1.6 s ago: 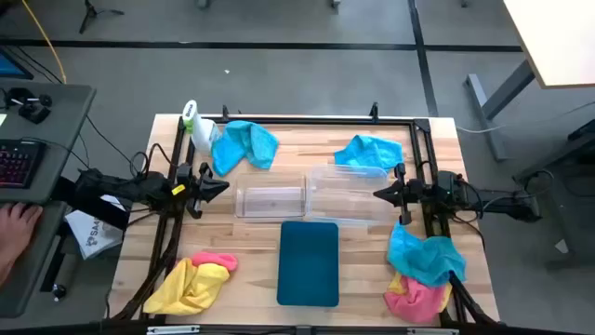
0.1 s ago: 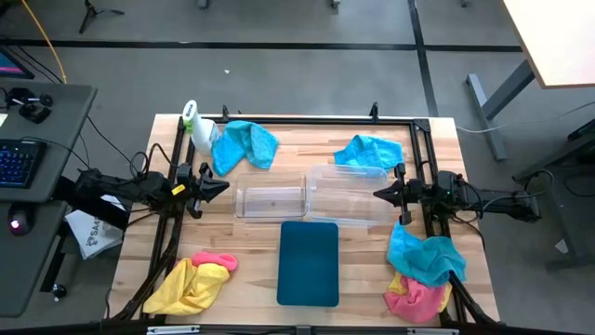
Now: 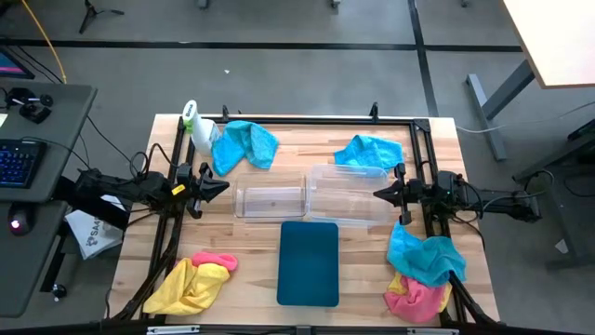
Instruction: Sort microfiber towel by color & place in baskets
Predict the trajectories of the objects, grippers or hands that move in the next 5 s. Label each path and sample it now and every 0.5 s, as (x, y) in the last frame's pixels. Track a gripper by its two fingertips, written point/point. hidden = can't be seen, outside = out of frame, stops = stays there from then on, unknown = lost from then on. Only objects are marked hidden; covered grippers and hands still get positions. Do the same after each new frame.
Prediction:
robot's right gripper: (373, 194)/(373, 194) (373, 194)/(373, 194) (373, 194)/(373, 194) (373, 194)/(373, 194) (373, 194)/(373, 194) (373, 194)/(373, 194) (373, 194)/(373, 194) (373, 191)/(373, 191) (420, 136)/(420, 136) (388, 112)/(388, 112) (377, 144)/(377, 144)

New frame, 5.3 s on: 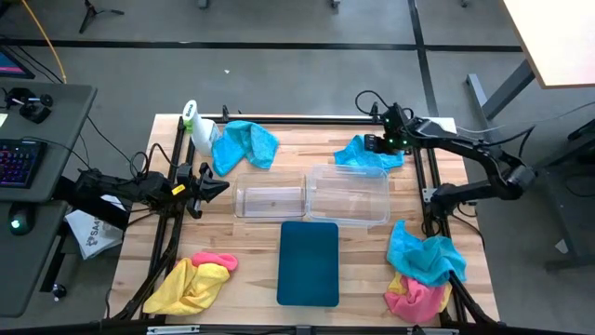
small blue towel: (370, 154) (370, 154) (366, 142) (351, 104) (350, 135) (348, 167) (346, 193) (342, 199) stops
robot's right gripper: (371, 149)/(376, 150) (370, 152)/(383, 151) (367, 155)/(370, 155) (351, 105)/(351, 104) (343, 165)/(343, 165) (358, 185)/(358, 185) (351, 188)/(351, 187) (350, 190)/(352, 179) (339, 172)/(345, 158) (316, 157)/(323, 146) (318, 132)/(326, 125)

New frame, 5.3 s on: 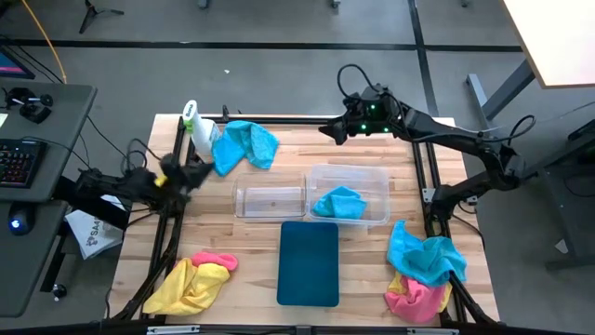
blue towel: (244, 146) (244, 146) (244, 146) (244, 146) (243, 147) (243, 148) (244, 153) (286, 157) (328, 162) (351, 171) (344, 187)
robot's left gripper: (213, 164)/(213, 164) (202, 143)/(202, 143) (258, 130)/(258, 130) (268, 123)/(269, 123) (262, 137)/(272, 140) (249, 144)/(260, 146) (260, 150)/(262, 150) (280, 105)/(280, 105) (322, 122)/(322, 122) (354, 182)/(354, 182) (344, 181)/(345, 183)
robot's right gripper: (319, 129)/(326, 124) (318, 132)/(325, 127) (319, 132)/(325, 127) (332, 128)/(336, 121) (337, 130)/(342, 123) (337, 130)/(342, 123) (337, 130)/(342, 124) (338, 124)/(342, 116) (369, 87)/(373, 77) (381, 82)/(386, 71) (374, 105)/(373, 94)

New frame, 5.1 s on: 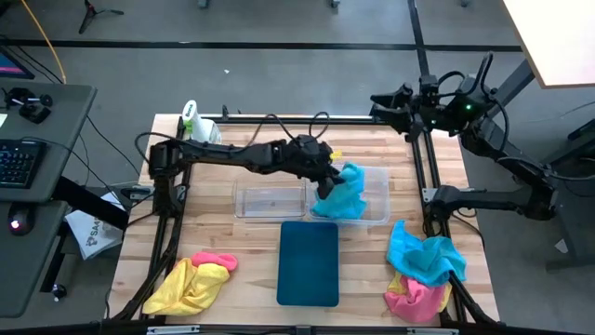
blue towel: (425, 256) (425, 256) (425, 256) (425, 256) (422, 253) (419, 249) (365, 178) (348, 189) (349, 198) stops
robot's left gripper: (341, 177)/(343, 182) (312, 177)/(313, 189) (291, 164)/(291, 174) (290, 156)/(291, 165) (289, 152)/(291, 161) (265, 123)/(268, 133) (254, 114)/(257, 123) (255, 117)/(257, 125) stops
robot's right gripper: (372, 110)/(370, 99) (364, 136)/(362, 132) (388, 217)/(397, 211) (412, 255)/(426, 246) (415, 267)/(423, 259) (422, 242)/(422, 242) (395, 151)/(395, 151) (370, 203)/(370, 203) (343, 185)/(343, 185) (341, 194)/(341, 194) (329, 190)/(336, 187)

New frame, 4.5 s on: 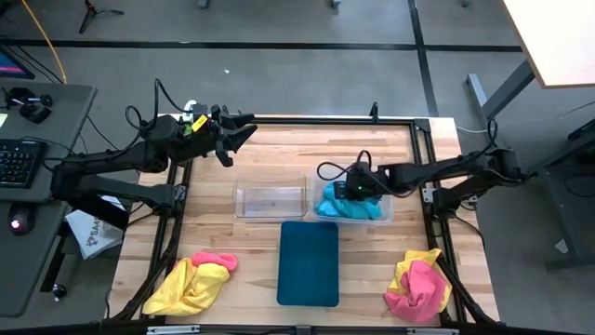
pink towel: (416, 294) (416, 294) (416, 294) (416, 294) (416, 294) (372, 252) (327, 210) (300, 194) (285, 194) (270, 195) (270, 195)
robot's left gripper: (254, 116)/(257, 125) (252, 119)/(254, 128) (249, 119)/(251, 129) (249, 119)/(251, 128) (249, 119)/(251, 128) (246, 113)/(248, 123) (237, 104)/(237, 114) (193, 92)/(187, 104) (193, 92)/(186, 104) (197, 94)/(191, 106) (260, 202)/(258, 208)
robot's right gripper: (341, 194)/(341, 194) (329, 190)/(336, 187) (356, 212)/(365, 202) (414, 290)/(426, 279) (410, 299)/(423, 291) (413, 298)/(413, 298) (344, 198)/(344, 198) (270, 184)/(270, 184) (265, 191)/(266, 188) (267, 192)/(271, 178) (330, 159)/(338, 142)

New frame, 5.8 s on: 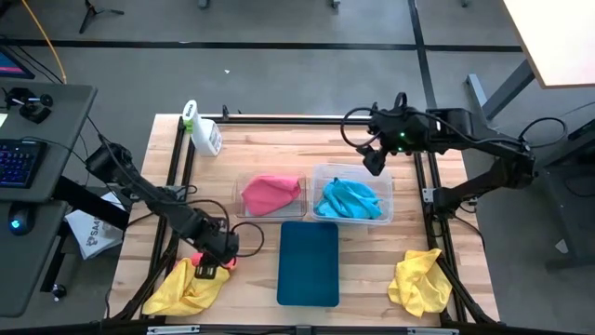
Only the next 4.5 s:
pink towel: (213, 264) (213, 264) (216, 261) (230, 248) (258, 213) (285, 175) (267, 197) stops
yellow towel: (188, 289) (188, 289) (192, 286) (211, 270) (224, 265) stops
robot's left gripper: (219, 251)/(218, 262) (218, 258)/(217, 266) (218, 260)/(217, 260) (224, 241)/(224, 241) (257, 176)/(257, 176) (269, 160)/(269, 160) (266, 178)/(266, 178) (264, 183)/(264, 183) (270, 194)/(272, 200) (242, 225)/(244, 236)

